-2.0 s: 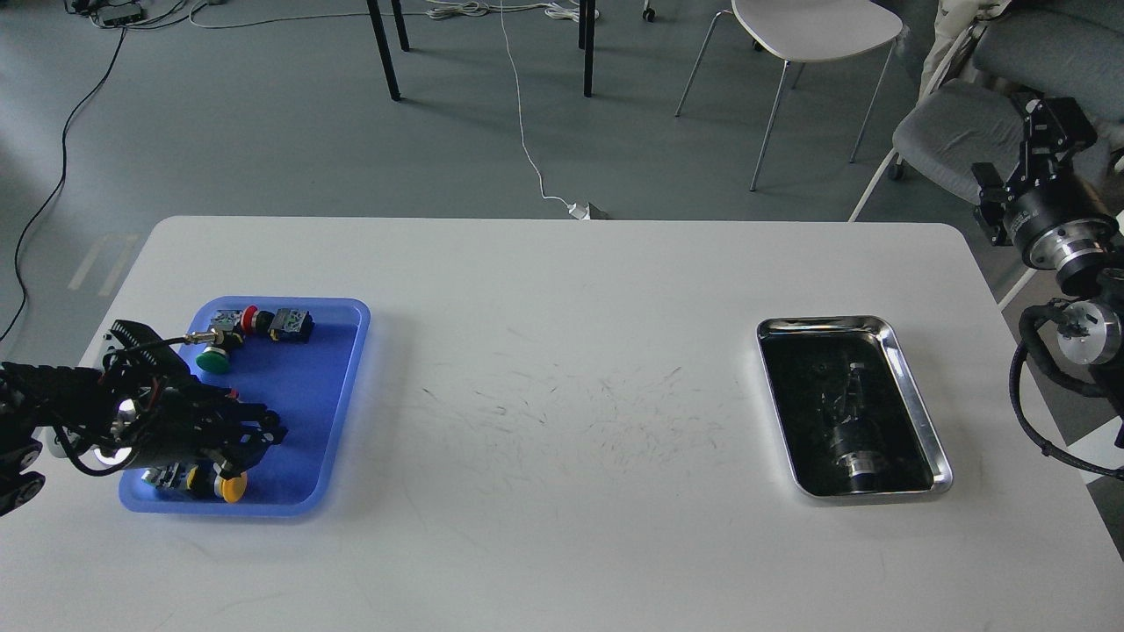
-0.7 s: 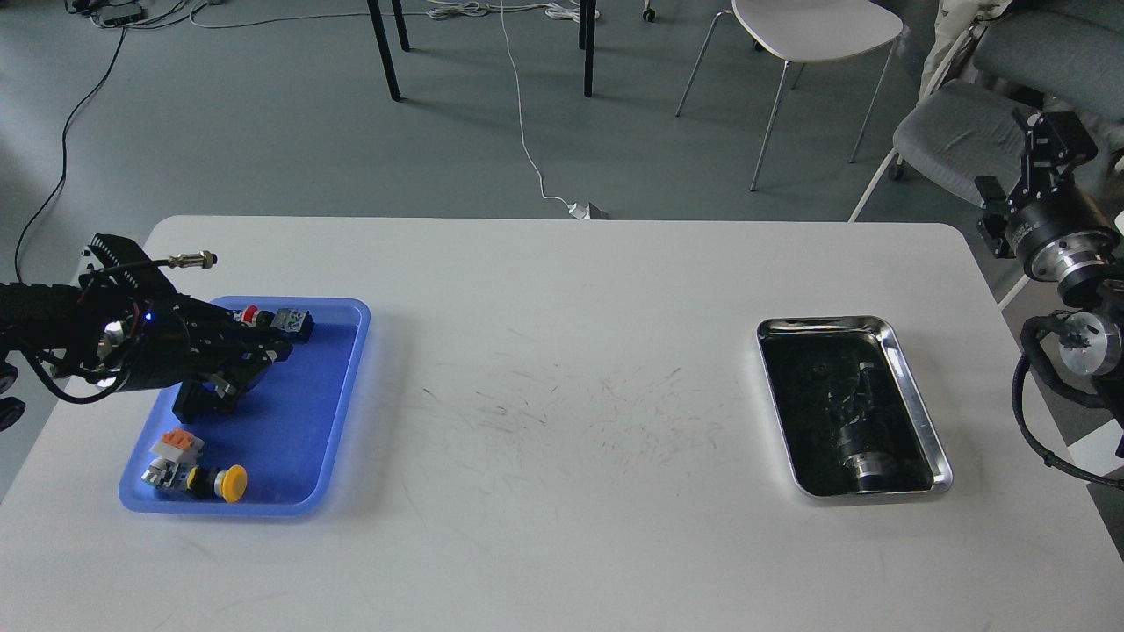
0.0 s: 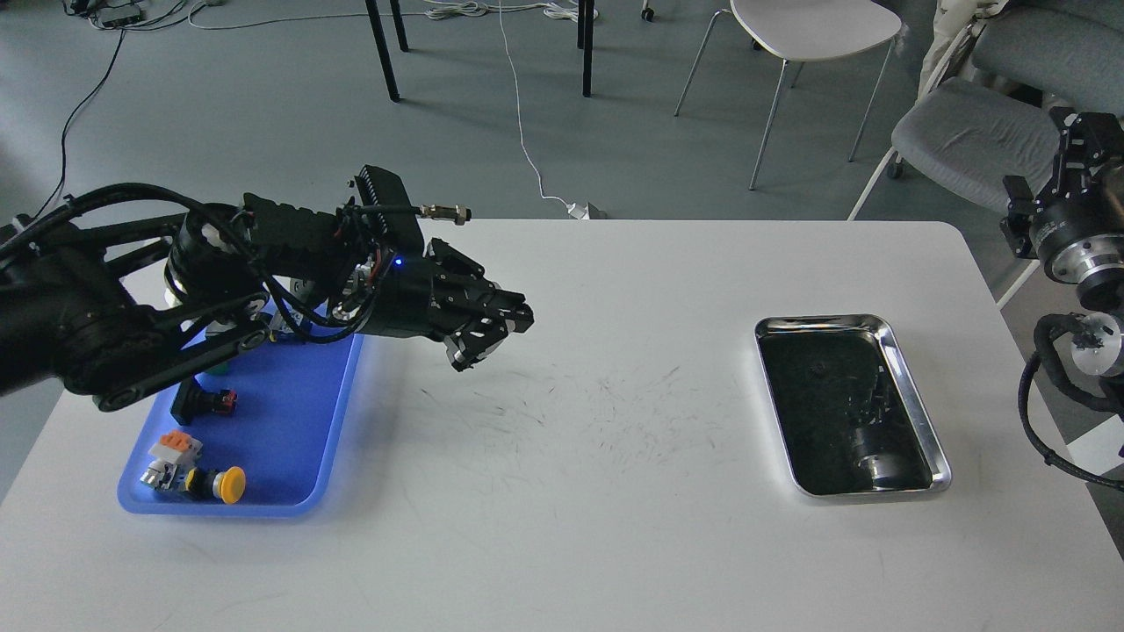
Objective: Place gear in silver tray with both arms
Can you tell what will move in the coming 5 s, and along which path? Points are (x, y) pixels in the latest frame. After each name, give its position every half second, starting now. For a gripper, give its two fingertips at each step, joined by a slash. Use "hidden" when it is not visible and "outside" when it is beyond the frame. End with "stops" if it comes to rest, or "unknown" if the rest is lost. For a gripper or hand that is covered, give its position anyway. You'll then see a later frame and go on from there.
robot's left gripper: (527, 319)/(525, 314) (591, 398)/(588, 392) (667, 425)/(664, 419) (641, 403)/(638, 397) (637, 396)/(633, 390) (661, 407)/(657, 401) (667, 429)/(663, 422) (672, 436)/(662, 423) (680, 438)/(661, 415) (701, 407)/(670, 376) (732, 273)/(684, 261)
robot's right gripper: (1059, 110)/(1013, 173) (1112, 117)/(1052, 178) (1115, 138)/(1056, 198) (1111, 144)/(1054, 203) (1104, 154)/(1048, 213) (1101, 153)/(1046, 212) (1099, 155)/(1045, 214) (1089, 157)/(1037, 216) (1087, 155)/(1036, 215) (1090, 147)/(1040, 208) (1047, 90)/(1008, 156)

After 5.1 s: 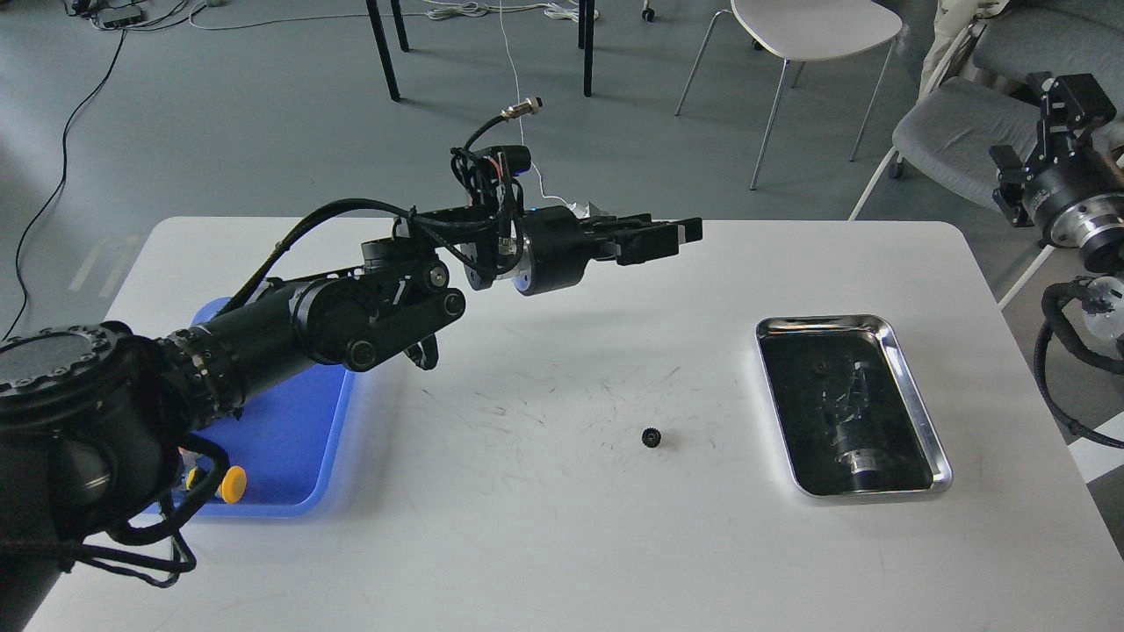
robot's left gripper: (700, 231)/(651, 228) (482, 45)/(453, 87) outside/(335, 53) (261, 23)/(268, 90) (226, 70)/(244, 137) (208, 93)/(229, 159) (201, 101)/(221, 166) (200, 110)/(220, 175) (200, 112)/(220, 177) stops
robot's right gripper: (1036, 76)/(999, 144) outside/(980, 38) outside (642, 43)/(687, 73) (593, 201)/(644, 193) (586, 323)/(629, 290) (624, 409)/(655, 359) (636, 447)/(659, 395) (642, 457)/(661, 410) (649, 459)/(663, 418) (632, 460)/(643, 422)

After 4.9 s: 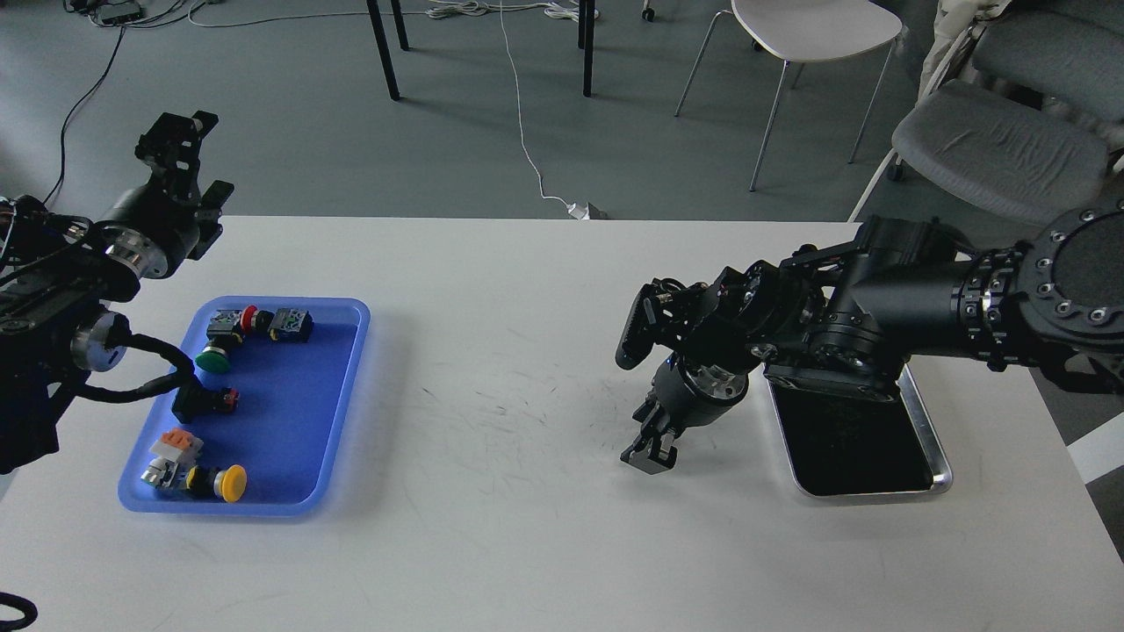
robot's left gripper: (201, 119)/(220, 183) (201, 120)/(221, 183) (205, 120)/(225, 184) (205, 128)/(224, 191) (205, 130)/(224, 192) (205, 131)/(223, 193) (205, 134)/(223, 197) (211, 143)/(229, 205) (225, 158)/(241, 219) stops
robot's right gripper: (632, 461)/(643, 423) (649, 444)/(659, 405) (650, 451)/(659, 414) (658, 450)/(664, 420) (655, 453)/(661, 424) (654, 449)/(657, 433) (661, 434)/(662, 433) (746, 371)/(746, 371) (844, 390)/(844, 389) (858, 426)/(858, 425) (864, 423)/(866, 419)

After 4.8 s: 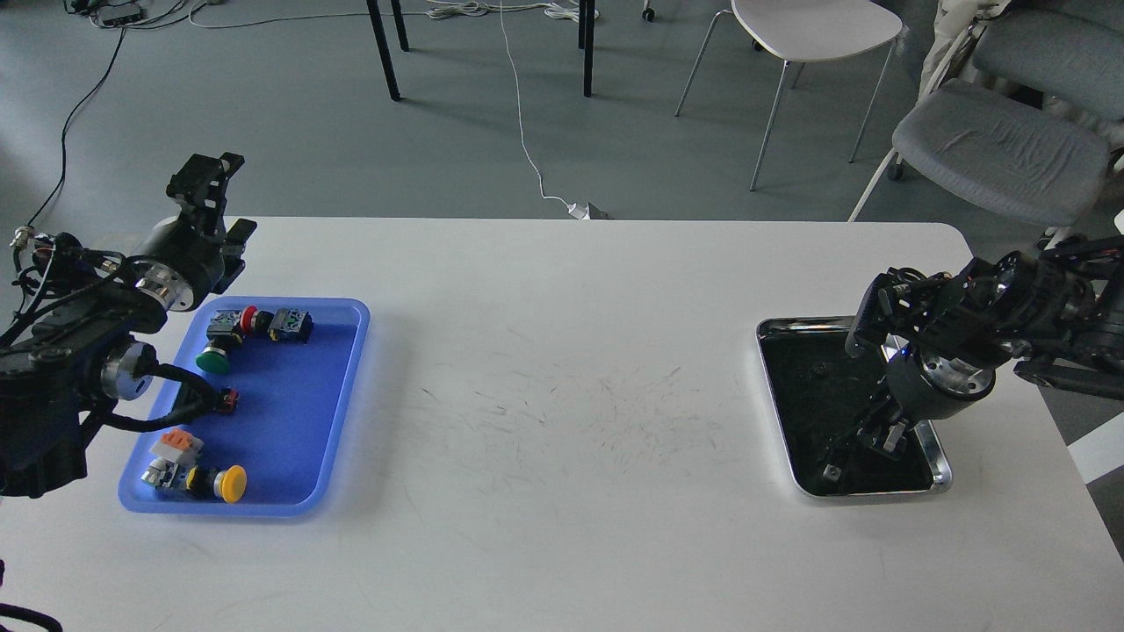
robot's left gripper: (228, 161)/(244, 221) (228, 161)/(244, 221) (228, 160)/(244, 221) (226, 160)/(243, 221) (228, 163)/(244, 223) (224, 170)/(241, 230) (192, 152)/(223, 215) (152, 111)/(207, 172) (158, 101)/(219, 163) (191, 113)/(255, 172) (215, 132)/(275, 191)
robot's right gripper: (861, 432)/(862, 429) (859, 426)/(862, 418) (847, 422)/(855, 406) (837, 428)/(856, 386) (768, 359)/(807, 324) (760, 206)/(812, 196) (864, 10)/(889, 60) (957, 0)/(939, 77) (897, 47)/(881, 118) (888, 34)/(845, 108) (871, 54)/(825, 125)

